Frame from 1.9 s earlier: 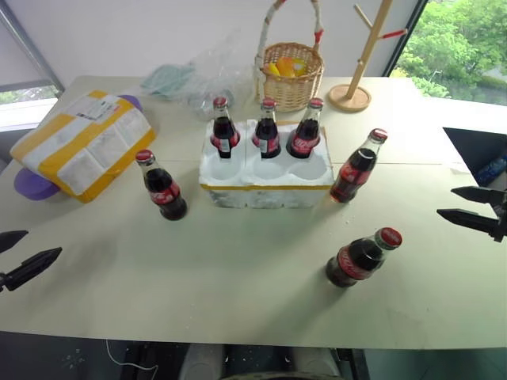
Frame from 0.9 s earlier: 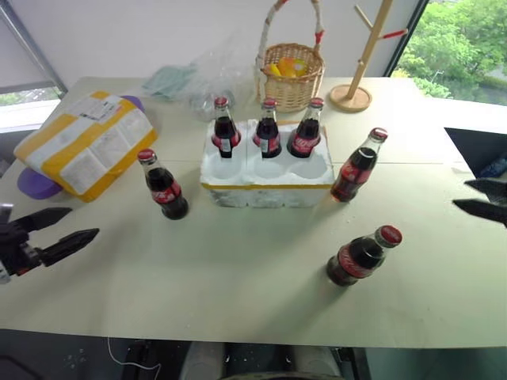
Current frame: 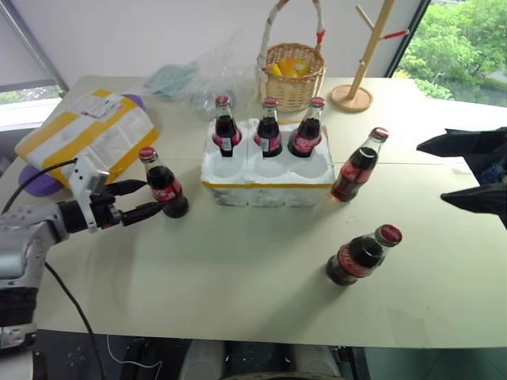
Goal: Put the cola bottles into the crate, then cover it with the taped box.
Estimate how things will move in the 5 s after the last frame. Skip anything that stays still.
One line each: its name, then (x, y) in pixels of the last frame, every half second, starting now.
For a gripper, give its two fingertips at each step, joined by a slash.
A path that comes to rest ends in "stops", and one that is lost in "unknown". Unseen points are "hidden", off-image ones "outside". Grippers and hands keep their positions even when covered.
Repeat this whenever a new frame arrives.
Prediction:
glass cola bottle: (163, 187) (162, 182) (158, 158) (201, 129) (226, 140) (226, 156) stops
glass cola bottle: (360, 256) (360, 256) (360, 256) (360, 256) (360, 256) (360, 256) (360, 256) (360, 256) (360, 256) (357, 254) (340, 216)
left gripper: (147, 183)/(167, 204) (164, 173)/(185, 193) (163, 151)/(185, 170) (206, 126)/(226, 148) (232, 141)/(246, 162) (229, 139)/(241, 163) (201, 130)/(200, 161) (226, 177)/(222, 212) (233, 187)/(231, 223) (236, 189)/(233, 226) (231, 184)/(231, 221)
right gripper: (416, 148)/(440, 196) (403, 154)/(421, 200) (396, 158)/(410, 201) (391, 164)/(396, 204) (392, 167)/(392, 205) (404, 166)/(398, 201) (439, 172)/(422, 200) (405, 250)/(387, 279) (378, 254)/(359, 284) (360, 248)/(339, 272) (341, 213)/(319, 233)

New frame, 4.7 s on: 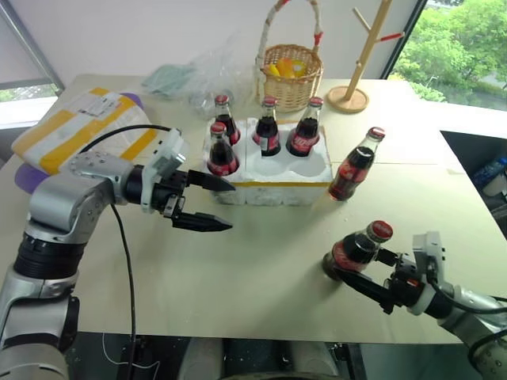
glass cola bottle: (354, 252) (331, 192) (308, 133) (273, 131) (261, 137) (273, 155) stops
glass cola bottle: (356, 168) (356, 168) (356, 168) (356, 168) (356, 168) (356, 168) (356, 168) (356, 168) (356, 168) (355, 166) (356, 149)
left gripper: (235, 189)/(233, 226) (228, 180)/(229, 217) (222, 170)/(226, 207) (204, 156)/(216, 191) (200, 158)/(214, 193) (200, 154)/(214, 188) (211, 153)/(224, 187) (222, 153)/(232, 187) (224, 155)/(233, 190) (220, 154)/(230, 190) (218, 154)/(230, 190)
right gripper: (355, 245)/(333, 267) (331, 191)/(309, 210) (307, 137)/(286, 154) (273, 130)/(257, 149) (263, 137)/(248, 153) (271, 146)/(253, 166) (322, 163)/(297, 181) (364, 174)/(335, 189) (376, 160)/(347, 169) (366, 159)/(340, 167) (358, 144)/(334, 153)

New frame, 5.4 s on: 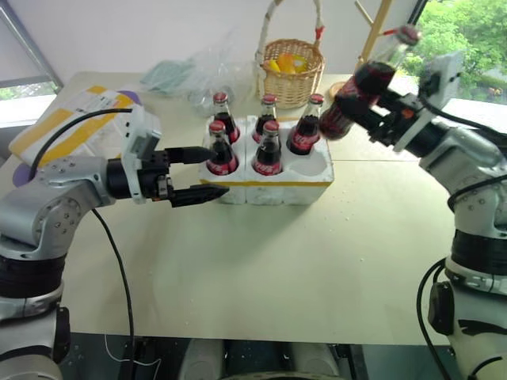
glass cola bottle: (364, 88) (325, 134) (311, 147) (308, 155) stops
white foam box with yellow tape: (82, 142) (82, 142) (82, 142) (82, 142) (82, 142) (82, 142) (82, 142) (82, 142) (78, 130) (77, 97) (219, 40)
left gripper: (217, 154)/(230, 188) (214, 153)/(227, 188) (209, 153)/(224, 187) (182, 158)/(202, 192) (73, 191)/(110, 221) (38, 182)/(73, 208) (33, 169)/(59, 196) (43, 165)/(62, 192) (40, 157)/(52, 178) (24, 123)/(38, 146) (131, 52)/(139, 78)
right gripper: (360, 85)/(334, 98) (326, 132)/(301, 145) (311, 141)/(289, 157) (310, 148)/(294, 170) (333, 153)/(324, 187) (331, 151)/(329, 194) (335, 146)/(333, 191) (341, 138)/(335, 182) (340, 138)/(334, 183) (345, 140)/(337, 179) (360, 151)/(348, 184)

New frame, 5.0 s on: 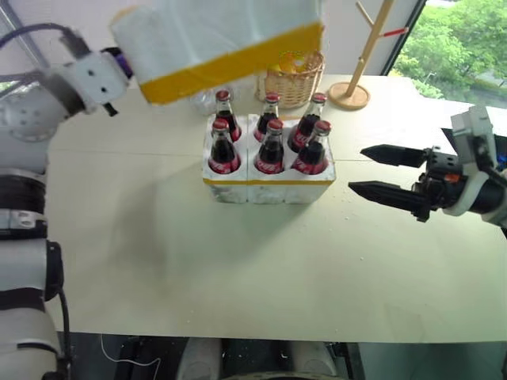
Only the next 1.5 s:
white foam box with yellow tape: (219, 40) (255, 95) (269, 124) (268, 127)
left gripper: (131, 52)/(139, 78) (170, 74)/(174, 113) (186, 98)/(189, 140) (162, 135)/(172, 168)
right gripper: (360, 151)/(348, 184) (369, 153)/(355, 185) (374, 153)/(357, 183) (378, 158)/(361, 186)

